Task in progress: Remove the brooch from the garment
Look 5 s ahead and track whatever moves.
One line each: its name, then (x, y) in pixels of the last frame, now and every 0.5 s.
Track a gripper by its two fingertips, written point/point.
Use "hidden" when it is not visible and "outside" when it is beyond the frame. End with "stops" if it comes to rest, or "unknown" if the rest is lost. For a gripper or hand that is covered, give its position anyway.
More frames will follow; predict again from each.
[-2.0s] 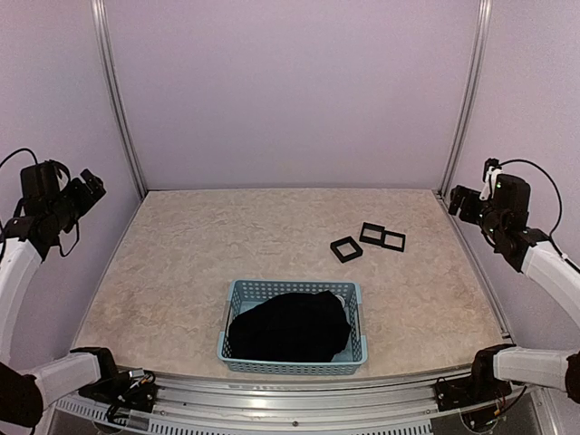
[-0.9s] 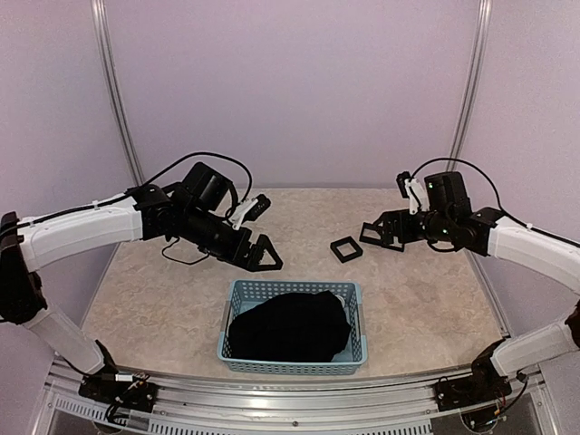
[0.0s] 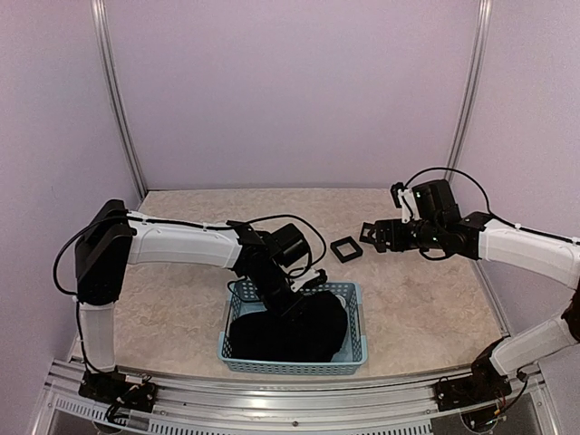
light blue plastic basket: (292, 326) (286, 316) (281, 309) (281, 309) (281, 309) (281, 309) (281, 309) (272, 306) (246, 297) (220, 287) (194, 278)
black T-shirt: (292, 330) (271, 283) (260, 237) (276, 211) (281, 224) (306, 222) (346, 193) (372, 174) (370, 176) (369, 177) (367, 179)
robot's left gripper: (295, 320)/(304, 328) (275, 283)/(277, 284) (229, 200)/(231, 200) (271, 167)/(273, 166) (278, 190)/(280, 190) (295, 191)/(296, 190) (289, 199)/(306, 197) (247, 218)/(273, 225) (272, 253)/(291, 266) (282, 271)/(286, 274) (242, 264)/(243, 265)
robot's right gripper: (369, 236)/(399, 233) (367, 238)/(398, 235) (360, 247)/(390, 243) (353, 237)/(381, 234) (333, 174)/(354, 172) (299, 198)/(310, 195) (334, 178)/(336, 177) (405, 115)/(408, 115) (415, 117)/(418, 117) (410, 126)/(414, 126) (405, 129)/(408, 129)

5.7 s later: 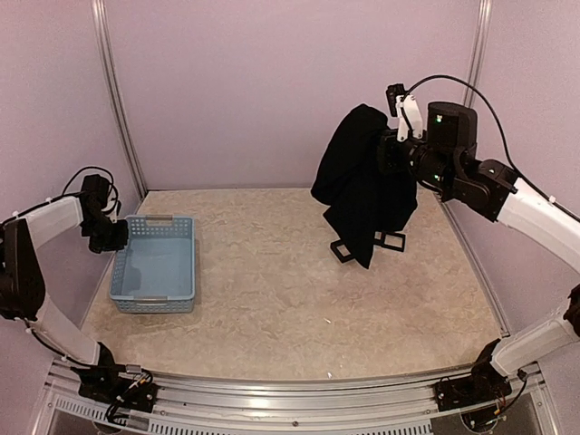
light blue plastic basket: (155, 265) (137, 269) stops
black T-shirt: (364, 182) (321, 195) (282, 231) (276, 257) (273, 269) (271, 270) (268, 234) (266, 198) (276, 201) (253, 183) (265, 188)
robot's left gripper: (121, 246)/(122, 246) (95, 247)/(112, 244) (114, 199)/(145, 197) (207, 203)/(237, 202) (229, 262)/(259, 260) (224, 286)/(252, 283) (237, 277)/(240, 277) (208, 155)/(211, 156) (208, 161)/(209, 161) (197, 115)/(198, 115) (204, 142)/(205, 142)
robot's right gripper: (371, 136)/(375, 136) (324, 151)/(327, 151) (275, 196)/(281, 193) (295, 219)/(320, 210) (314, 260)/(337, 250) (311, 265)/(327, 256) (315, 254)/(316, 254) (339, 138)/(340, 137) (350, 130)/(350, 130) (311, 103)/(312, 103) (316, 128)/(317, 128)

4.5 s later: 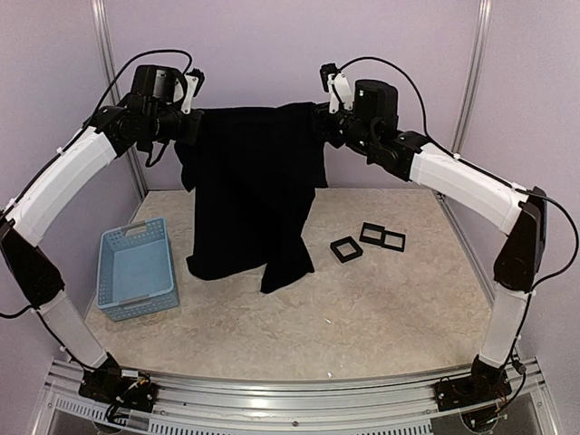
black T-shirt: (254, 187) (263, 184) (273, 237) (278, 286) (278, 287) (279, 287) (279, 286) stops
robot's left gripper: (197, 123)/(198, 123) (200, 129)/(201, 129) (225, 258)/(243, 266) (213, 208)/(241, 198) (233, 267)/(264, 263) (249, 290)/(253, 290) (238, 245)/(240, 244) (229, 251)/(251, 247) (228, 277)/(258, 275) (231, 294)/(255, 291) (239, 288)/(239, 288)
robot's right gripper: (313, 108)/(314, 107) (316, 115)/(317, 115) (333, 270)/(341, 264) (331, 238)/(357, 232) (329, 294)/(350, 284) (336, 311)/(340, 308) (349, 326)/(353, 325) (346, 286)/(358, 285) (335, 284)/(347, 283) (331, 281)/(340, 280) (334, 286)/(334, 286)

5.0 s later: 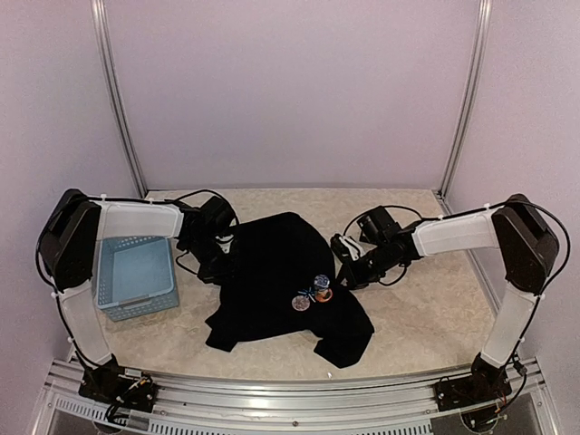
round orange brooch: (324, 295) (322, 295) (316, 297) (314, 297) (314, 297) (315, 296) (315, 296) (316, 296) (318, 295) (321, 292) (329, 283)
round pink patterned brooch: (301, 303) (297, 298) (294, 299) (293, 299) (293, 299) (293, 299) (293, 299) (293, 299) (296, 298) (299, 295) (308, 288)
robot's left gripper: (238, 287)/(238, 287) (243, 254)/(245, 254) (226, 238)/(253, 237) (229, 234)/(258, 229) (223, 240)/(253, 234) (221, 241)/(251, 235) (220, 241)/(251, 235) (220, 241)/(251, 234) (220, 241)/(250, 234) (220, 239)/(250, 232) (223, 230)/(254, 221)
robot's right gripper: (335, 287)/(335, 287) (344, 289)/(345, 289) (333, 272)/(348, 265) (303, 285)/(317, 274) (304, 291)/(317, 277) (304, 294)/(321, 277) (297, 285)/(311, 269) (305, 295)/(317, 281) (310, 299)/(321, 285) (319, 283)/(324, 277) (324, 264)/(325, 263)

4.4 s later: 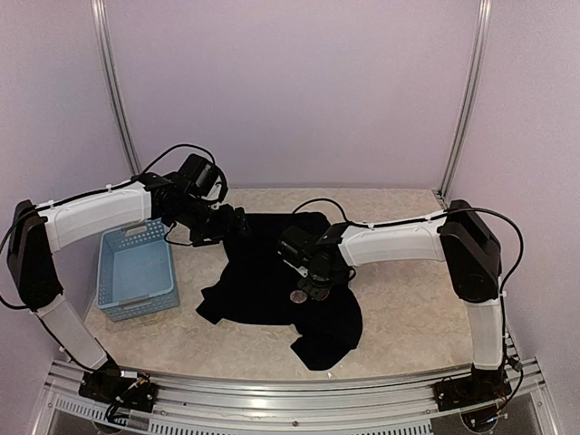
round blue brooch with white back: hidden hidden hidden hidden hidden hidden hidden hidden (307, 236) (298, 221) (306, 235)
round orange brooch: (320, 294) (328, 284) (337, 275) (336, 275) (335, 276) (335, 276) (335, 278) (324, 269) (308, 255) (297, 243) (306, 256)
round pink patterned brooch: (298, 296) (307, 289) (316, 281) (317, 283) (316, 284) (316, 284) (316, 284) (310, 278) (297, 268) (282, 257) (289, 267)
robot's left gripper: (220, 241)/(250, 234) (223, 230)/(254, 221) (236, 221)/(266, 214) (270, 223)/(294, 221) (276, 237)/(300, 234) (277, 242)/(301, 240) (273, 237)/(298, 235) (265, 223)/(291, 220) (257, 214)/(279, 208) stops
robot's right gripper: (318, 285)/(324, 278) (323, 267)/(324, 266) (343, 251)/(344, 250) (336, 255)/(342, 253) (330, 256)/(344, 249) (332, 258)/(340, 253) (336, 258)/(337, 258) (328, 239)/(328, 238) (306, 230)/(307, 230) (298, 216)/(299, 216) (308, 219)/(308, 219)

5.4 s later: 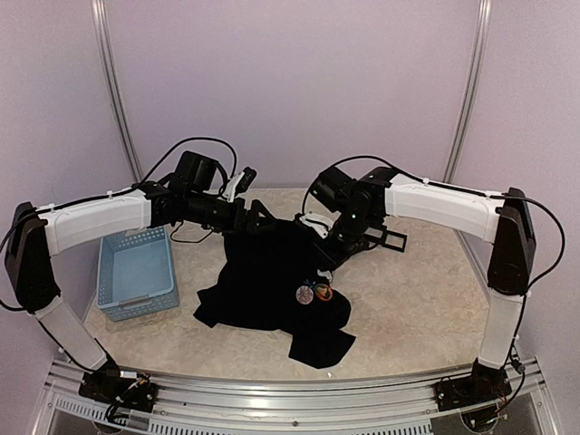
black T-shirt: (279, 288) (279, 288) (279, 288) (279, 288) (279, 288) (278, 287) (277, 290) (276, 293) (274, 296) (272, 296) (267, 286)
round blue brooch with white back: (325, 274) (327, 285) (327, 285) (327, 285) (324, 276) (311, 256) (302, 259) (295, 261) (291, 264) (289, 267) (265, 221)
round orange brooch: (324, 292) (325, 301) (325, 301) (325, 301) (323, 293) (310, 276) (302, 279) (296, 282) (292, 284) (293, 287) (274, 241)
round pink patterned brooch: (304, 295) (305, 298) (305, 298) (305, 298) (304, 294) (295, 285) (286, 289) (279, 292) (274, 296) (273, 299) (254, 261)
robot's left gripper: (256, 228)/(278, 226) (259, 229)/(283, 229) (272, 227)/(295, 225) (271, 229)/(295, 226) (269, 230)/(293, 227) (271, 235)/(289, 235) (277, 249)/(284, 248) (283, 256)/(287, 255) (286, 260)/(287, 259) (286, 264)/(286, 264) (256, 226)/(256, 226)
robot's right gripper: (321, 269)/(321, 268) (307, 262)/(326, 248) (334, 275)/(349, 266) (328, 281)/(338, 274) (329, 280)/(330, 280) (313, 253)/(313, 253) (300, 264)/(300, 263) (295, 262)/(295, 262) (292, 261)/(293, 261) (287, 253)/(295, 250) (304, 193)/(319, 195)

